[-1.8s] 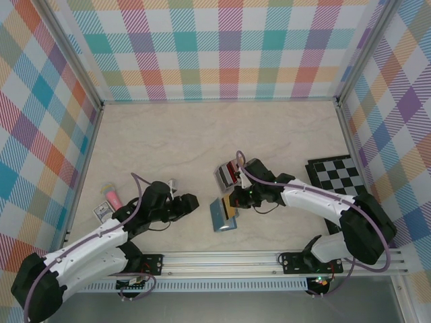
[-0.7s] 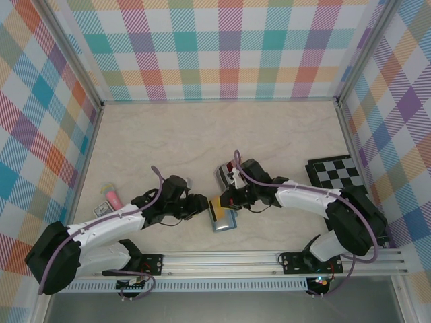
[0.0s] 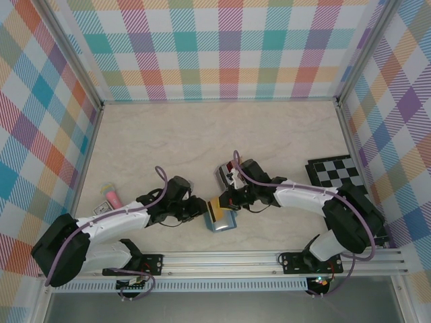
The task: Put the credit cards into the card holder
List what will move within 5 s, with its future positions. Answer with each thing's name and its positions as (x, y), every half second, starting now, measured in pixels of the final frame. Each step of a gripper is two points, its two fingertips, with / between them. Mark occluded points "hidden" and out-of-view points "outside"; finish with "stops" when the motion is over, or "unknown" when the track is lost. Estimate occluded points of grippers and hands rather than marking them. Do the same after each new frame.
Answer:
gold credit card: (215, 210) (230, 208) (244, 206) (245, 207) (243, 207) (235, 207) (231, 211) (228, 211) stops
robot's left gripper: (203, 212)/(207, 210) (207, 211)/(207, 211) (212, 208)/(212, 208) (211, 209)/(211, 209) (211, 209)/(211, 209) (213, 209)/(213, 209) (209, 207)/(211, 206) (210, 208)/(210, 208) (202, 210)/(209, 207) (201, 213)/(208, 210) (205, 212)/(207, 211)
robot's right gripper: (217, 207)/(217, 207) (236, 203)/(236, 203) (245, 203)/(245, 203) (247, 205)/(247, 205) (244, 205)/(244, 205) (237, 203)/(237, 203) (231, 209)/(231, 209) (227, 207)/(227, 207) (228, 211)/(228, 211) (227, 210)/(227, 210) (232, 206)/(232, 206)

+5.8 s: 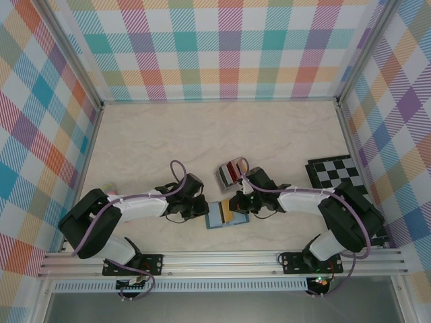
robot's left gripper: (205, 212)/(207, 212) (206, 212)/(207, 211) (206, 212)/(207, 211) (207, 211)/(208, 211) (205, 210)/(209, 209) (198, 205)/(207, 202) (204, 186)/(213, 181) (211, 181)/(219, 174) (216, 178)/(221, 174) stops
robot's right gripper: (228, 209)/(228, 209) (226, 211)/(230, 212) (227, 212)/(229, 212) (223, 214)/(225, 214) (230, 211)/(235, 211) (233, 190)/(240, 190) (233, 175)/(241, 173) (231, 170)/(239, 168) (230, 171)/(239, 168) (233, 171)/(241, 168) (235, 168)/(239, 167)

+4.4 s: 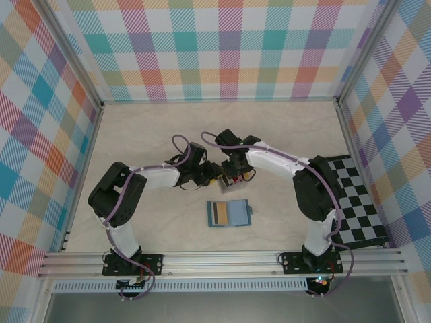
robot's left gripper: (216, 178)/(221, 174) (216, 177)/(221, 174) (216, 177)/(221, 174) (217, 177)/(221, 174) (217, 177)/(221, 174) (214, 179)/(221, 174) (214, 172)/(222, 166) (212, 168)/(219, 158) (215, 166)/(221, 154) (212, 171)/(219, 159) (211, 172)/(218, 161)
robot's right gripper: (232, 173)/(240, 169) (235, 169)/(240, 166) (236, 167)/(237, 167) (236, 167)/(236, 167) (235, 167)/(235, 167) (235, 164)/(235, 164) (237, 160)/(237, 160) (235, 158)/(235, 158) (235, 162)/(235, 162) (236, 166)/(244, 165) (238, 169)/(242, 168)

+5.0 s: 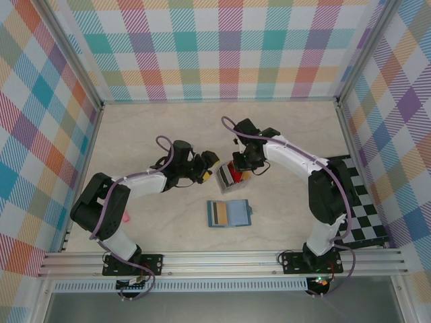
red credit card: (235, 171) (234, 167) (233, 161) (231, 158) (231, 159) (226, 180) (221, 203) (223, 210) (227, 211) (229, 211) (231, 210)
robot's left gripper: (211, 172)/(218, 161) (209, 172)/(217, 161) (210, 171)/(217, 160) (226, 165)/(228, 158) (227, 159)/(228, 157) (224, 166)/(224, 166) (220, 205)/(220, 205) (221, 208)/(221, 208) (226, 208)/(226, 208) stops
robot's right gripper: (238, 169)/(242, 168) (239, 165)/(239, 165) (245, 160)/(245, 160) (240, 157)/(240, 157) (240, 158)/(240, 159) (241, 170)/(248, 175) (244, 204)/(259, 208) (241, 209)/(256, 212) (244, 210)/(256, 212) (248, 211)/(255, 212) (247, 210)/(250, 211)

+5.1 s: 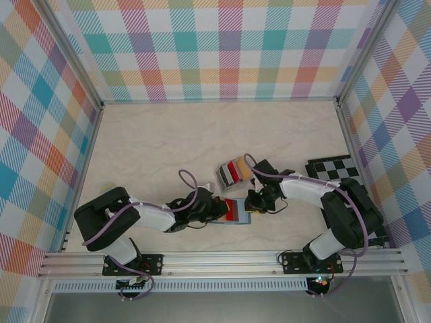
black credit card: (225, 176) (225, 176) (225, 176) (225, 176) (225, 176) (225, 176) (225, 176) (226, 176) (229, 175) (229, 170) (233, 163)
clear box of cards: (233, 175) (233, 175) (233, 175) (233, 175) (233, 175) (233, 175) (233, 175) (235, 175) (238, 174) (241, 172) (241, 172)
robot's left gripper: (228, 208)/(228, 208) (231, 209)/(234, 208) (230, 211)/(230, 211) (228, 211)/(231, 210) (212, 200)/(221, 197) (188, 188)/(197, 180) (190, 189)/(199, 180) (191, 188)/(200, 179) (191, 188)/(200, 179) (192, 188)/(201, 178) (211, 169)/(218, 160)
robot's right gripper: (246, 210)/(250, 211) (246, 210)/(251, 211) (247, 210)/(250, 211) (246, 208)/(253, 209) (244, 186)/(256, 186) (221, 175)/(231, 171) (222, 176)/(230, 171) (226, 173)/(232, 169) (228, 171)/(230, 169) (228, 167)/(228, 167) (242, 157)/(242, 157)

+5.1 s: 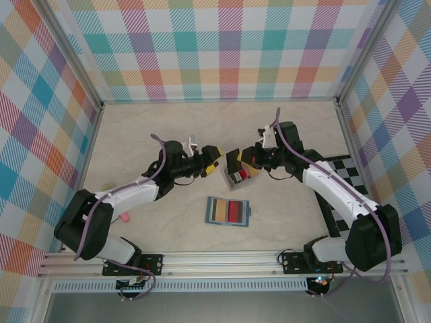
red credit card: (236, 212) (236, 212) (236, 212) (236, 212) (236, 212) (236, 212) (238, 212) (237, 211) (234, 209) (231, 209) (224, 211)
black credit card: (234, 161) (230, 155) (234, 155) (237, 174) (243, 208) (249, 208) (249, 209) (247, 207) (242, 206) (237, 205) (251, 202)
robot's left gripper: (218, 163)/(224, 154) (226, 155)/(227, 155) (229, 151)/(229, 151) (202, 177)/(213, 169) (194, 209)/(207, 203) (207, 209)/(215, 206) (208, 209)/(213, 208) stops
robot's right gripper: (239, 158)/(239, 158) (236, 153)/(237, 154) (237, 152)/(238, 153) (239, 175)/(239, 175) (246, 206)/(246, 206) (252, 206)/(252, 206) (252, 208)/(252, 208) (251, 207)/(251, 207) (243, 204)/(244, 205) (239, 203)/(240, 203) (251, 202)/(252, 202)

